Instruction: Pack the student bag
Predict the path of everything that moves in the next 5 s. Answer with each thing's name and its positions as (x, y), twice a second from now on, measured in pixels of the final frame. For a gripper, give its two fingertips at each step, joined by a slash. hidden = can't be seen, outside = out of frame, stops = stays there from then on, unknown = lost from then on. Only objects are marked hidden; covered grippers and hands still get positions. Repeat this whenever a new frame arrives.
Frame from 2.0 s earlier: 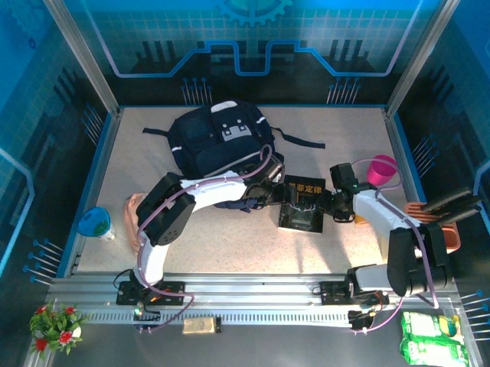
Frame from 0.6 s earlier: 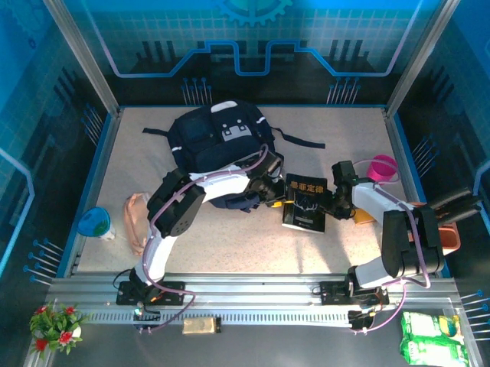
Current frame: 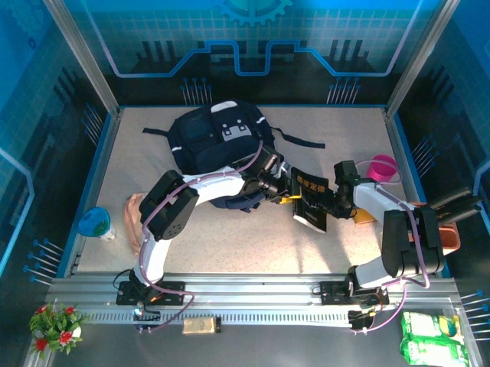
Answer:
black book with gold lettering: (310, 200) (307, 202) (300, 191) (262, 160) (244, 134) (240, 123) (237, 122) (238, 123) (238, 126) (270, 135) (305, 145)
robot's left gripper: (295, 200)/(301, 197) (292, 206)/(298, 203) (289, 195)/(292, 194) (249, 162)/(252, 160) (240, 146)/(242, 144) (236, 135)/(237, 133) (235, 135)/(236, 133) (237, 136)/(238, 134) (236, 138)/(238, 134) (224, 153)/(240, 141) (231, 162)/(255, 169)
robot's right gripper: (322, 209)/(327, 212) (321, 209)/(326, 212) (317, 190)/(330, 197) (300, 161)/(312, 174) (272, 155)/(277, 172) (264, 142)/(263, 159) (265, 146)/(264, 162) (256, 138)/(255, 152) (254, 139)/(253, 144) (281, 145)/(281, 148) (315, 153)/(317, 156)

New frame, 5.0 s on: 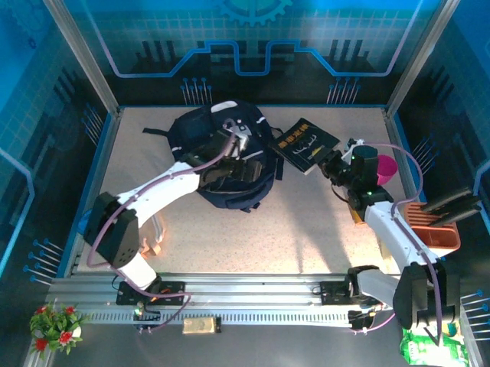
black book with gold lettering: (305, 145) (315, 160) (311, 161) (307, 158) (304, 154) (310, 155) (293, 155) (257, 150) (236, 144) stops
navy blue backpack: (227, 154) (227, 154) (227, 154) (227, 154) (227, 153) (228, 152) (232, 151) (237, 152) stops
robot's left gripper: (230, 162)/(255, 169) (232, 170)/(247, 182) (233, 172)/(240, 178) (236, 172)/(237, 173) (232, 149)/(233, 149) (230, 142)/(230, 143) (239, 133)/(239, 133) (244, 128)/(244, 128) stops
robot's right gripper: (315, 153)/(316, 155) (323, 166)/(324, 168) (319, 168)/(321, 171) (318, 165)/(320, 167) (316, 161)/(317, 163) (323, 165)/(325, 167) (299, 167)/(300, 169) (272, 156)/(273, 158) (251, 146)/(252, 148) (242, 145)/(246, 151) (268, 154)/(276, 166)

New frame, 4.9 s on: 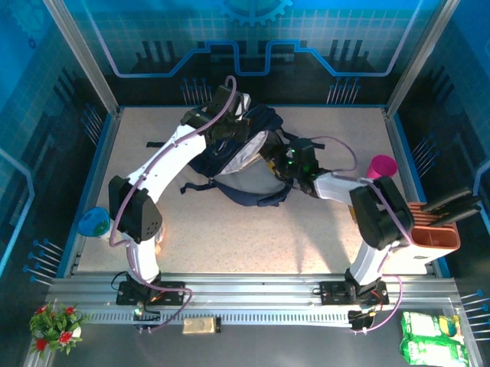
robot's left gripper: (243, 128)/(243, 129) (246, 135)/(254, 136) (192, 166)/(206, 158) (186, 178)/(195, 168) (192, 175)/(198, 168) (196, 168)/(196, 168) (199, 164)/(199, 164) (210, 171)/(210, 171) (214, 170)/(215, 169) stops
robot's right gripper: (260, 152)/(268, 164) (291, 159)/(306, 173) (291, 164)/(311, 177) (284, 165)/(302, 178) (283, 166)/(302, 179) (277, 177)/(296, 188) (268, 187)/(283, 195) (278, 172)/(295, 178) (252, 191)/(270, 190) (233, 193)/(242, 192) (232, 188)/(239, 187)

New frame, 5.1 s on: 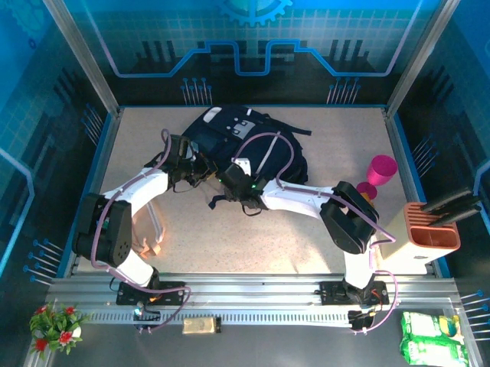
robot's left gripper: (217, 170)/(217, 170) (217, 171)/(218, 170) (217, 172)/(218, 172) (217, 172)/(217, 171) (216, 172)/(216, 171) (214, 170)/(216, 168) (191, 177)/(200, 165) (203, 191)/(209, 178) (211, 187)/(212, 186) (211, 187)/(212, 187) (213, 182)/(213, 181)
robot's right gripper: (233, 187)/(240, 187) (239, 185)/(242, 186) (269, 192)/(270, 192) (273, 191)/(276, 190) (280, 190)/(280, 190) (281, 191)/(281, 191) (244, 197)/(244, 197) (230, 198)/(230, 198) (237, 200)/(237, 200) (270, 194)/(270, 194) (274, 195)/(275, 195)

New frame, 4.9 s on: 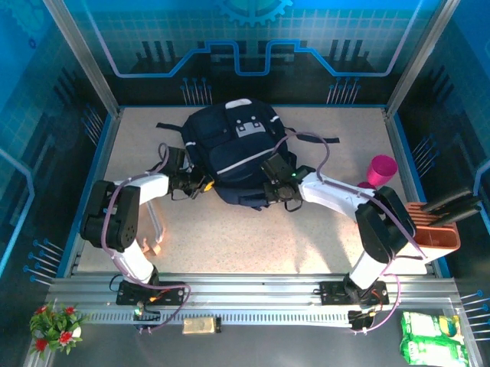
navy blue backpack: (240, 151) (253, 155) stops
robot's left gripper: (213, 183)/(213, 183) (204, 173)/(210, 167) (202, 186)/(212, 175) (213, 196)/(221, 188) (218, 192)/(218, 192) (214, 189)/(214, 189) (209, 185)/(209, 185) (210, 187)/(210, 186) (211, 177)/(224, 175) (240, 170)/(253, 183) (247, 171)/(254, 186)
robot's right gripper: (276, 194)/(276, 194) (253, 206)/(253, 206) (242, 203)/(243, 203) (242, 204)/(242, 204) (257, 207)/(258, 207) (277, 194)/(277, 194) (293, 178)/(294, 178) (297, 173)/(305, 173) (293, 163)/(312, 165) (294, 163)/(313, 167) (309, 168)/(327, 176)

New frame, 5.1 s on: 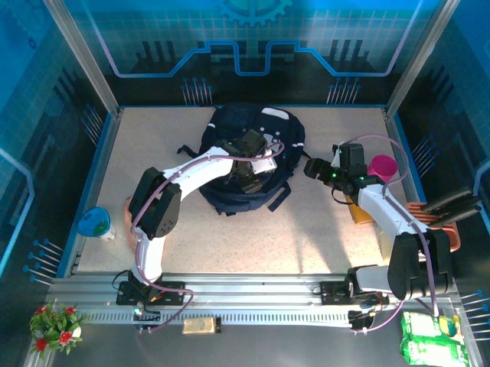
robot's left gripper: (247, 171)/(253, 186) (252, 178)/(253, 181) (246, 171)/(247, 173) (244, 171)/(244, 172) (244, 172)/(245, 173) (244, 172)/(245, 174) (244, 173)/(244, 174) (244, 173)/(244, 174) (244, 172)/(245, 174) (254, 168)/(255, 169) (257, 167)/(258, 168)
robot's right gripper: (308, 168)/(326, 175) (305, 166)/(322, 174) (290, 151)/(300, 156) (276, 138)/(284, 142) (273, 151)/(279, 154) (272, 155)/(279, 158) (271, 161)/(277, 162) (271, 166)/(274, 167) (272, 166)/(272, 166) (267, 170)/(268, 170) (258, 179)/(260, 178)

